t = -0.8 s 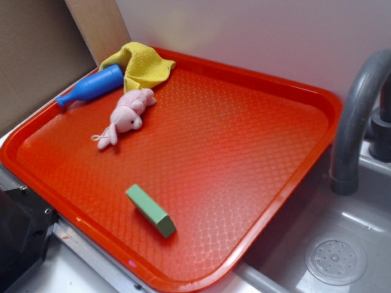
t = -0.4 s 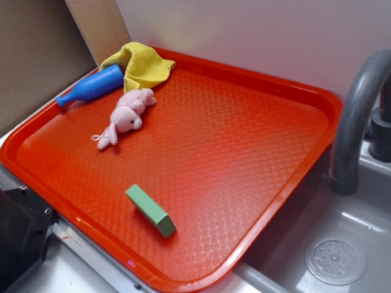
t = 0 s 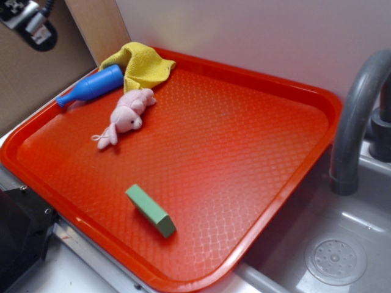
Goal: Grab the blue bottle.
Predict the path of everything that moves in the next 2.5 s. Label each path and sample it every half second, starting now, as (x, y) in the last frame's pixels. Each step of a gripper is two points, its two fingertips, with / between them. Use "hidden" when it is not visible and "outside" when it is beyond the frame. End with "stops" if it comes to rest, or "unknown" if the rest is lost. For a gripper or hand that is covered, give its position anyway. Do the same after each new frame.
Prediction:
robot's right gripper: (27, 19)/(50, 34) (94, 49)/(114, 65) (105, 61)/(124, 76) (104, 64)/(123, 79) (114, 71)/(130, 87) (115, 61)/(133, 78)

